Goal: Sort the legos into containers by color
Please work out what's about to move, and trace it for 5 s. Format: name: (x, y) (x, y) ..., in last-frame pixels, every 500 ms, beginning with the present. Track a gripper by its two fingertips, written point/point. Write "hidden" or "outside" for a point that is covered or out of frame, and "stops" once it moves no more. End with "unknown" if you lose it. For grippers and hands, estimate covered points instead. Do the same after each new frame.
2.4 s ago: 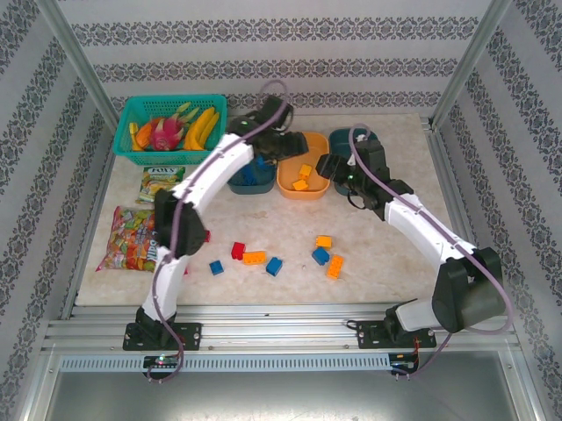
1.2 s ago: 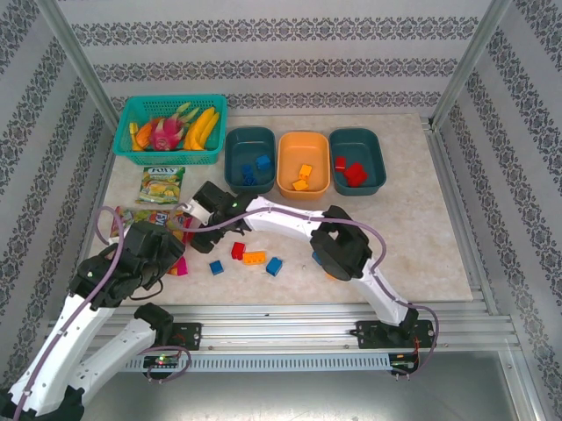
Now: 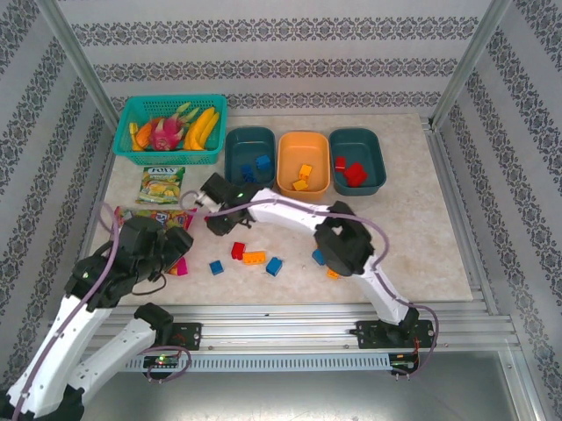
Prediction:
red lego brick: (211, 220) hidden hidden (351, 153) stops
robot's left gripper: (168, 258)/(188, 240) (242, 190)/(262, 177) (289, 169)/(309, 159) (299, 163)/(318, 154) (297, 166)/(317, 157) (259, 202)/(280, 195) (227, 245)/(249, 239) (233, 265)/(258, 257) (235, 277)/(252, 254) (252, 273)/(261, 248) (255, 267)/(259, 254)
robot's right gripper: (217, 226)/(223, 219) (299, 155)/(308, 154) (345, 154)/(353, 157) (349, 150)/(358, 154) (346, 147)/(361, 152) (305, 151)/(323, 152) (289, 203)/(310, 206) (287, 214)/(309, 219) (291, 214)/(313, 219) stops

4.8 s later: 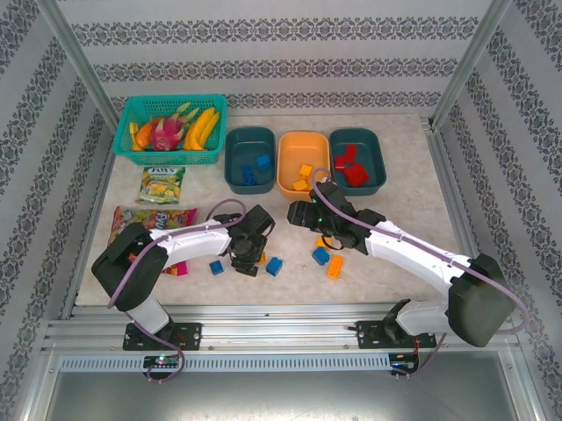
long orange lego brick: (254, 258) (254, 258) hidden hidden hidden hidden (289, 164) stops
small red lego brick: hidden hidden hidden (238, 251) (238, 251) (238, 251) (238, 251) (238, 251) (238, 250) (246, 240) (316, 195)
robot's left gripper: (255, 269)/(261, 251) (256, 263)/(259, 255) (271, 191)/(276, 183) (293, 158)/(300, 154) (292, 172)/(303, 167) (292, 159)/(309, 150) (228, 180)/(250, 169) (180, 253)/(202, 246) (184, 268)/(205, 262) (186, 269)/(207, 264) (235, 223)/(255, 216)
robot's right gripper: (294, 212)/(315, 217) (292, 211)/(314, 216) (299, 159)/(320, 166) (315, 135)/(332, 148) (319, 138)/(334, 152) (322, 140)/(339, 153) (270, 192)/(293, 193) (235, 238)/(259, 238) (227, 245)/(247, 251) (240, 243)/(248, 246) (329, 171)/(338, 175)

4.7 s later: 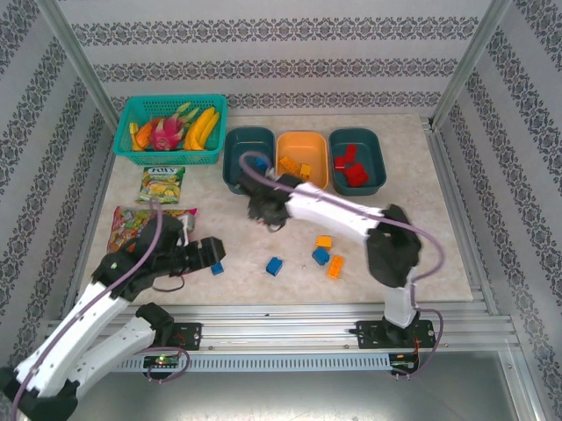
small red lego brick: (262, 219) (352, 179) (361, 160) (364, 160) hidden (366, 155) (366, 155) (366, 155) hidden hidden hidden
blue lego brick: (274, 266) (274, 266) (274, 266) (274, 266) (274, 266) (274, 266) (274, 266) hidden hidden (258, 150) (260, 147)
robot's left gripper: (202, 257)/(223, 250) (264, 197)/(284, 191) (315, 159)/(334, 152) (322, 154)/(341, 147) (288, 192)/(309, 188) (264, 254)/(285, 262) (268, 265)/(279, 270) (269, 228)/(279, 231) (247, 158)/(257, 157) (244, 152)/(255, 148) (244, 151)/(260, 144)
robot's right gripper: (260, 214)/(269, 216) (351, 173)/(359, 177) (361, 157)/(369, 161) (358, 153)/(374, 160) (338, 154)/(362, 162) (327, 232)/(349, 237) (331, 261)/(352, 270) (327, 236)/(346, 243) (311, 166)/(331, 174) (303, 150)/(323, 160) (303, 146)/(324, 156)

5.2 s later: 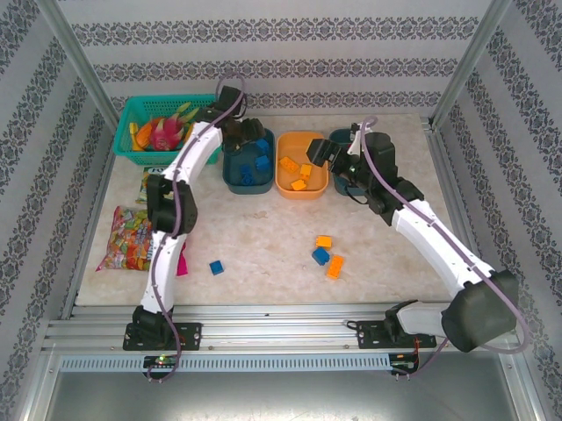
small orange lego brick: (323, 241) (323, 241) (323, 241) (324, 241) (323, 229) (307, 168) (309, 153) stops
robot's left gripper: (242, 144)/(260, 136) (243, 187)/(263, 180) (247, 245)/(265, 242) (247, 246)/(266, 242) (251, 238)/(270, 232) (256, 185)/(272, 172) (268, 161)/(283, 148) (267, 161)/(282, 148) (223, 208)/(242, 196) (199, 272)/(220, 262) (207, 271)/(225, 264)
robot's right gripper: (311, 146)/(335, 155) (325, 201)/(352, 208) (316, 239)/(340, 244) (317, 240)/(332, 243) (316, 225)/(329, 228) (301, 162)/(313, 164) (305, 150)/(316, 153) (299, 152)/(315, 157) (277, 147)/(299, 149) (277, 272)/(294, 257) (281, 276)/(299, 260)

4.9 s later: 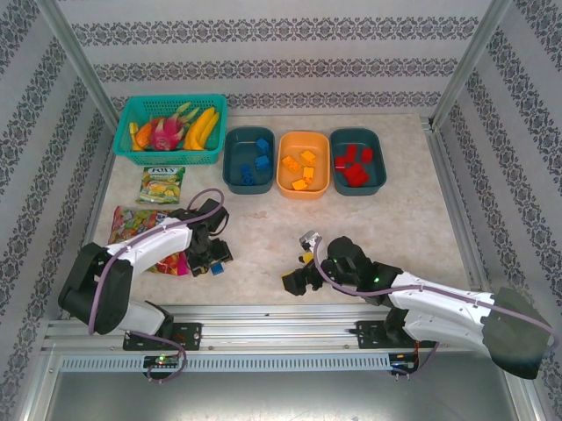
blue lego brick: (216, 268) (217, 266) (217, 260) hidden (246, 160) stops
robot's left gripper: (206, 271)/(226, 263) (213, 270)/(223, 266) (215, 251)/(225, 248) (239, 182)/(248, 180) (244, 158)/(252, 156) (242, 158)/(251, 155) (241, 157)/(259, 151) (237, 144)/(258, 136) (238, 245)/(257, 244) (236, 257)/(255, 256) (243, 260)/(261, 260)
robot's right gripper: (281, 276)/(299, 260) (281, 276)/(299, 260) (274, 263)/(292, 244) (263, 187)/(289, 176) (275, 149)/(302, 147) (283, 152)/(310, 152) (293, 160)/(321, 159) (318, 187)/(347, 188) (313, 233)/(341, 230) (325, 264)/(349, 265) (322, 271)/(341, 274)

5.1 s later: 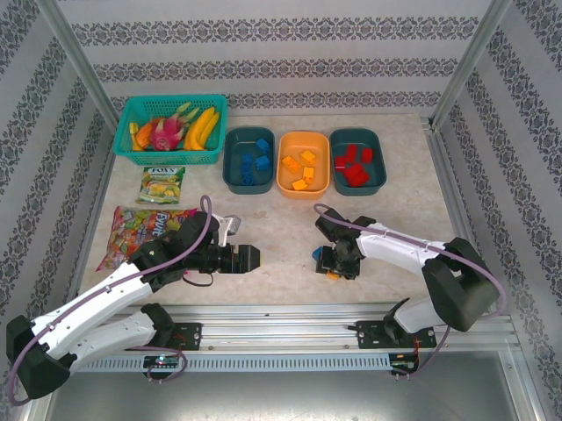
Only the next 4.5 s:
long orange lego brick: (335, 267) (339, 267) hidden hidden (298, 146) (295, 149) (292, 153) stops
robot's left gripper: (243, 259)/(261, 260) (245, 259)/(263, 260) (259, 212)/(279, 209) (244, 173)/(263, 163) (254, 160)/(272, 150) (255, 157)/(272, 147) (251, 167)/(269, 157) (281, 232)/(300, 220) (307, 261)/(326, 250) (314, 262)/(324, 255)
robot's right gripper: (324, 272)/(340, 275) (332, 272)/(342, 275) (321, 212)/(331, 213) (293, 155)/(301, 157) (291, 150)/(299, 153) (289, 151)/(301, 155) (300, 141)/(314, 145) (319, 232)/(339, 233) (338, 263)/(363, 265) (342, 269)/(367, 272)

